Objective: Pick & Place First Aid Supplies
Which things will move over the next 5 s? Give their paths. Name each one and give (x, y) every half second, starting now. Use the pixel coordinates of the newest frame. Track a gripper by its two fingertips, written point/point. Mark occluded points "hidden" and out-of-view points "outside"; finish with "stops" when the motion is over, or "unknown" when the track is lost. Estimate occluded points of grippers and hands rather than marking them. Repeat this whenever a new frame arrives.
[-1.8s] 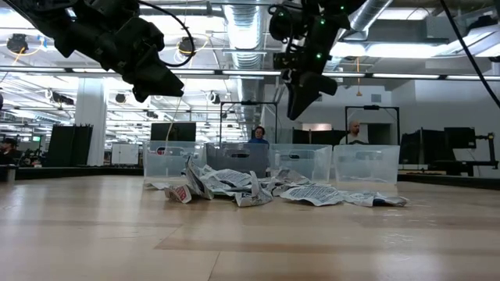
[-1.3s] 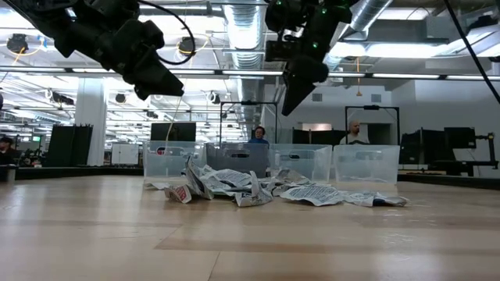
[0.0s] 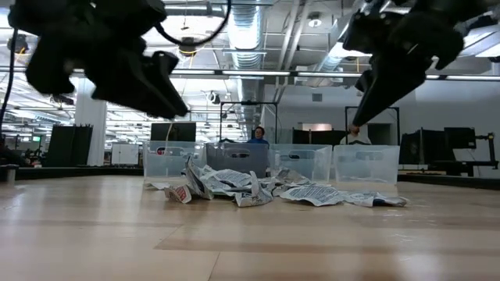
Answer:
crumpled white and blue packet: (198, 180) (198, 180) (199, 178) (202, 173) (214, 141) (235, 71) (223, 64) (232, 98) hidden hidden hidden
robot's left gripper: (186, 110)/(175, 112) (187, 147)/(172, 152) (197, 160)/(181, 169) (198, 164)/(195, 165) (212, 138)/(211, 138) (226, 66)/(227, 66) (217, 65)/(217, 65) (227, 102)/(227, 102) (225, 119)/(226, 118) (230, 106)/(232, 100) (204, 93)/(200, 90)
robot's right gripper: (359, 121)/(356, 124) (366, 119)/(362, 120) (369, 122)/(364, 123) (367, 122)/(363, 123) (362, 122)/(359, 123) (350, 123)/(349, 124) (316, 112)/(318, 114) (303, 106)/(306, 108) stops

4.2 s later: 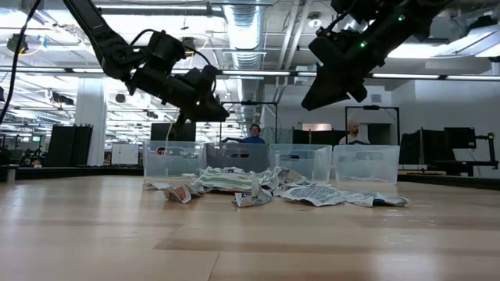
narrow white and green packet: (166, 186) (166, 186) (166, 186) (166, 186) (166, 186) (165, 186) (167, 180) (173, 164) (185, 129) (182, 147) (179, 166)
robot's left gripper: (225, 120)/(229, 116) (230, 78)/(230, 74) (182, 102)/(176, 99) (155, 147)/(145, 147) (158, 170)/(148, 170) (161, 178)/(152, 180) (153, 192)/(143, 192) (150, 178)/(150, 178) (184, 117)/(184, 117) (178, 114)/(178, 114) (183, 129)/(185, 129)

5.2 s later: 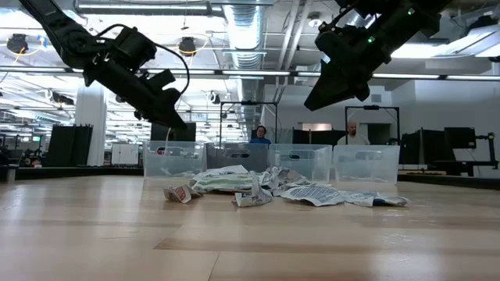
flat white packet: (225, 171) (225, 171) (225, 171) (225, 171) (225, 171) (225, 171) (225, 171) (225, 171) (226, 171) (231, 172) (237, 161)
robot's left gripper: (182, 129)/(185, 129) (201, 114)/(201, 111) (211, 119)/(211, 111) (220, 141)/(221, 132) (220, 159)/(223, 150) (217, 164)/(219, 154) (216, 165)/(218, 157) (217, 165)/(218, 159) (216, 164)/(216, 158) (215, 178)/(215, 172) (216, 172)/(216, 172)

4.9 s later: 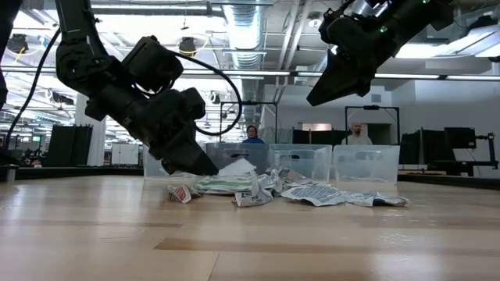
flat white packet: (236, 168) (240, 134) (243, 102) (243, 101) (244, 132) (245, 162) (245, 175) stops
large green-printed packet: (224, 184) (233, 147) (241, 112) (241, 110) (233, 143) (224, 175) (221, 188) stops
robot's left gripper: (216, 174)/(216, 172) (228, 121)/(228, 120) (230, 108)/(230, 108) (230, 107)/(230, 107) (230, 109)/(230, 105) (216, 126)/(210, 128) (207, 161)/(196, 174) (223, 163)/(213, 176) (221, 168)/(213, 180) (220, 172)/(213, 179) (222, 158)/(222, 158)

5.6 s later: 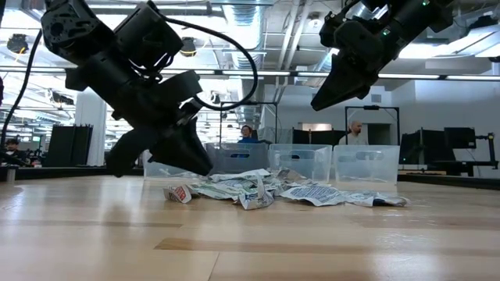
flat white packet: (245, 174) (244, 173) (245, 173) (245, 173) (245, 172) (244, 169) (237, 114) (211, 93) (189, 130) (183, 172) (182, 173)
robot's left gripper: (211, 166)/(207, 170) (211, 175)/(203, 183) (216, 173)/(208, 181) (217, 174)/(209, 181) (214, 189)/(212, 190) (216, 175)/(216, 175) (223, 126)/(223, 126) (197, 89)/(197, 89) (188, 116)/(189, 117) (196, 111)/(198, 113) (205, 132)/(206, 126)

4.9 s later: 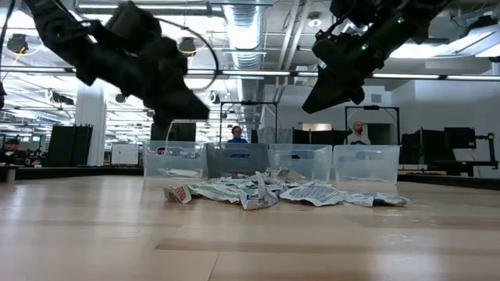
small white packet: (222, 180) (222, 180) (222, 180) (222, 180) (222, 180) (221, 180) (221, 180) (220, 180) (219, 179) (218, 177) (229, 123)
robot's left gripper: (208, 118)/(208, 112) (199, 157)/(199, 155) (201, 155)/(201, 155) (203, 156)/(203, 156) (203, 165)/(201, 166) (211, 183)/(209, 184) (217, 160)/(217, 160) (214, 157)/(213, 157) (206, 183)/(204, 183) (206, 179)/(206, 179) (226, 114)/(226, 114)
robot's right gripper: (304, 109)/(307, 111) (304, 108)/(306, 110) (304, 107)/(306, 109) (304, 107)/(306, 109) (304, 107)/(306, 109) (304, 107)/(307, 109) (304, 107)/(306, 109) (302, 105)/(305, 107) (302, 104)/(305, 106) (302, 104)/(305, 106) (289, 86)/(291, 90)

